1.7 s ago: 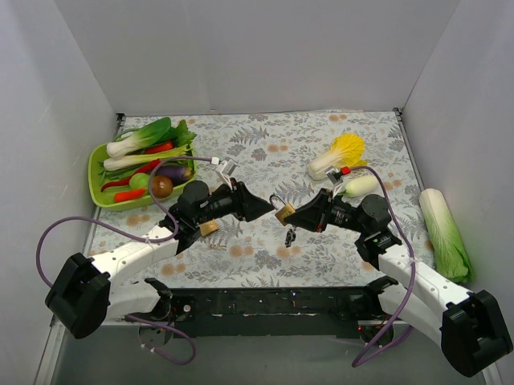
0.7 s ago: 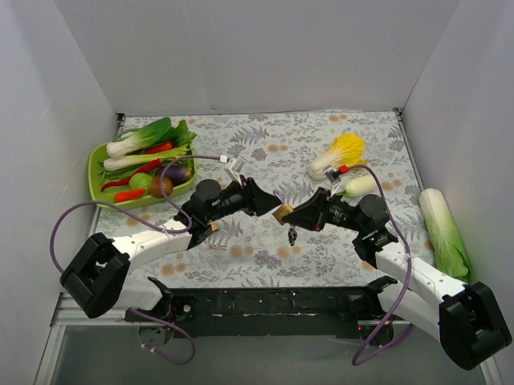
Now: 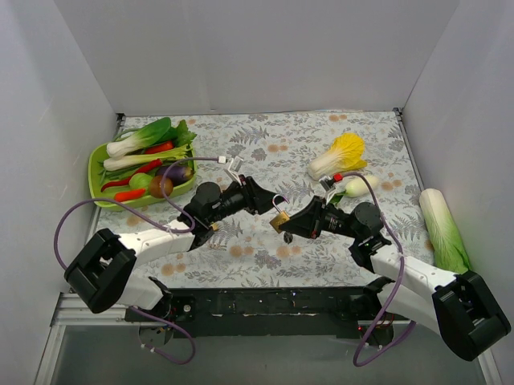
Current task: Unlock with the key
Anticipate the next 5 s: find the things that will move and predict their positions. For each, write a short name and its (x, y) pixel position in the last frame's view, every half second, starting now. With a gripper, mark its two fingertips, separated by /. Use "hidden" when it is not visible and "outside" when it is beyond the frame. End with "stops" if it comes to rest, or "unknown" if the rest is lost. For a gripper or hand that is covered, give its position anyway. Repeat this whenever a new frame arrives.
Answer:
small brass padlock with open shackle: (279, 217) (283, 218) (286, 220) (285, 214) (284, 208) (283, 203) hidden hidden hidden hidden (282, 187)
key with black-and-white charm: (288, 237) (290, 238) (293, 240) (290, 236) (286, 230) (283, 226) (283, 225) (283, 225) (284, 221) (285, 214) (285, 210)
robot's left gripper: (278, 195)/(284, 197) (233, 192)/(246, 188) (206, 176)/(223, 171) (199, 170)/(218, 166) (192, 172)/(211, 168) (191, 173)/(210, 169) (191, 173)/(211, 169) (190, 173)/(211, 169) (190, 173)/(211, 168) (186, 172)/(208, 167) (185, 173)/(208, 168)
robot's right gripper: (279, 225)/(279, 223) (281, 225)/(281, 225) (285, 223)/(286, 223) (279, 214)/(280, 214) (278, 205)/(280, 206) (278, 201)/(290, 204) (286, 205)/(303, 202) (276, 208)/(293, 203) (277, 205)/(288, 200) (275, 190)/(287, 189) (271, 191)/(291, 188)

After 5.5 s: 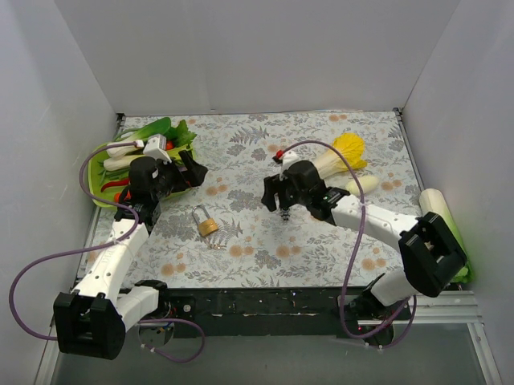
small silver keys on a ring: (215, 245) hidden hidden hidden hidden hidden hidden (260, 259) (264, 257) (285, 254) (300, 251)
robot's left gripper: (181, 173)/(206, 168) (161, 171)/(188, 163) (160, 172)/(187, 163) (160, 172)/(187, 163) (161, 172)/(188, 163) (166, 172)/(193, 165) (168, 173)/(194, 166) (169, 173)/(195, 166) (169, 174)/(195, 167) (174, 174)/(199, 168) (175, 174)/(200, 168)
robot's right gripper: (261, 201)/(278, 193) (222, 247)/(228, 235) (213, 250)/(218, 238) (216, 241)/(217, 239) (243, 246)/(244, 244) (252, 254)/(258, 243) (247, 250)/(253, 240) (249, 246)/(250, 244) (252, 244)/(252, 244) (289, 233)/(302, 228) (302, 245)/(315, 248)

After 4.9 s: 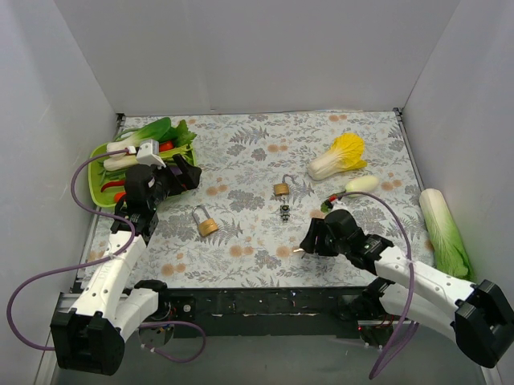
small silver keys on a ring: (300, 251) (300, 251) (300, 250) (299, 249) (298, 245) (296, 240) (290, 235) (279, 226) (269, 218) stops
robot's left gripper: (175, 174)/(200, 168) (175, 174)/(200, 168) (175, 174)/(200, 168) (175, 174)/(200, 168) (175, 174)/(200, 168) (177, 173)/(202, 168) (224, 183)/(239, 191) (258, 209)/(262, 225) (267, 218)/(271, 229) (269, 220)/(271, 226) (270, 221)/(270, 223)
robot's right gripper: (301, 245)/(314, 246) (302, 250)/(313, 255) (299, 238)/(309, 242) (300, 238)/(307, 240) (299, 236)/(300, 236) (298, 237)/(298, 237) (285, 227)/(285, 227) (268, 204)/(268, 204) stops

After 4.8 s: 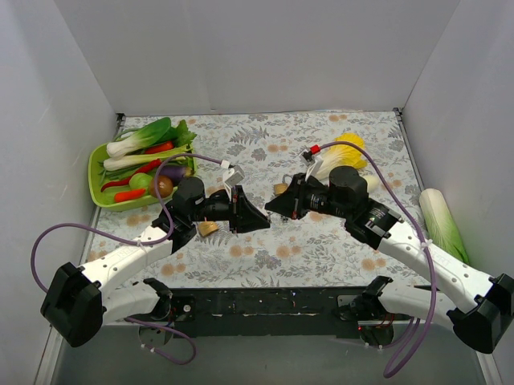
small silver keys on a ring: (268, 216) (269, 223) (269, 231) (269, 238) (268, 248) (268, 252) (270, 253) (269, 254) (268, 245) (266, 232) (267, 221)
robot's left gripper: (270, 221)/(271, 224) (270, 222)/(270, 223) (269, 224)/(269, 225) (268, 240)/(268, 241) (266, 249)/(267, 250) (267, 250)/(268, 250) (268, 251)/(269, 251) (268, 252)/(268, 253) (260, 236)/(270, 253) (251, 226)/(268, 220) (251, 226)/(266, 210)
robot's right gripper: (265, 205)/(265, 205) (267, 206)/(267, 206) (270, 214)/(274, 211) (270, 232)/(275, 220) (271, 246)/(273, 238) (268, 247)/(269, 241) (268, 247)/(268, 245) (268, 249)/(268, 249) (267, 246)/(267, 246) (270, 231)/(270, 231) (265, 219)/(265, 219)

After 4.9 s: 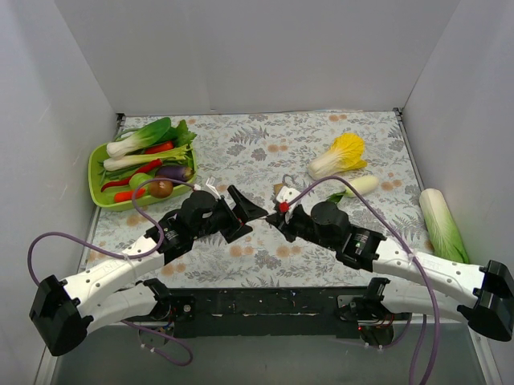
small silver keys on a ring: (267, 221) hidden hidden hidden (247, 218) (244, 211) (243, 206) (247, 211) (250, 214) (254, 212) (259, 210)
robot's left gripper: (252, 227)/(266, 211) (253, 223)/(262, 212) (256, 223)/(261, 216) (260, 221)/(262, 218) (257, 219)/(258, 217) (243, 201)/(243, 200) (244, 189)/(245, 189) (251, 192)/(251, 193) (254, 197)/(255, 197) (255, 197)/(255, 197) (238, 189)/(251, 189)
robot's right gripper: (266, 218)/(266, 218) (261, 218)/(261, 218) (258, 222)/(258, 222) (254, 225)/(254, 225) (252, 226)/(252, 226) (259, 232)/(270, 213) (262, 210)/(271, 197) (256, 220)/(257, 210) (248, 218)/(249, 211) (246, 214)/(246, 214) (255, 212)/(255, 212)

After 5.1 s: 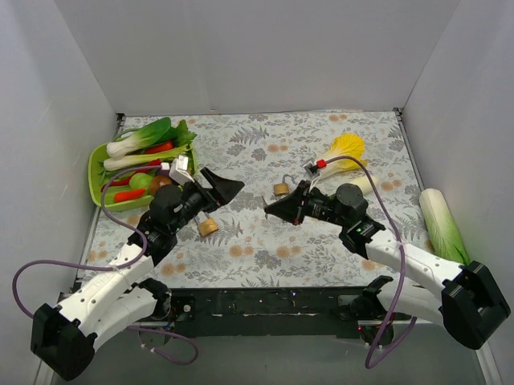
large brass padlock with long shackle: (206, 223) (206, 223) (206, 223) (206, 223) (206, 223) (211, 222) (214, 214) (220, 212) (243, 215) stops
small silver keys on a ring: (265, 208) (280, 212) (283, 213) (284, 214) (284, 214) (287, 224) (288, 227) (279, 233) (267, 234) (258, 234) (256, 234)
robot's left gripper: (226, 190)/(242, 181) (195, 211)/(214, 196) (193, 230)/(212, 219) (197, 233)/(216, 224) (199, 229)/(214, 223) (205, 226)/(219, 219) (209, 217)/(223, 209) (215, 216)/(229, 207) (240, 217)/(253, 208) stops
robot's right gripper: (265, 208)/(265, 208) (283, 210)/(283, 210) (285, 212)/(285, 212) (285, 214)/(285, 214) (285, 214)/(285, 214) (288, 222)/(288, 222) (289, 225)/(289, 225) (279, 235)/(279, 235) (266, 237)/(266, 237) (257, 235)/(257, 235) (256, 235)/(256, 235)

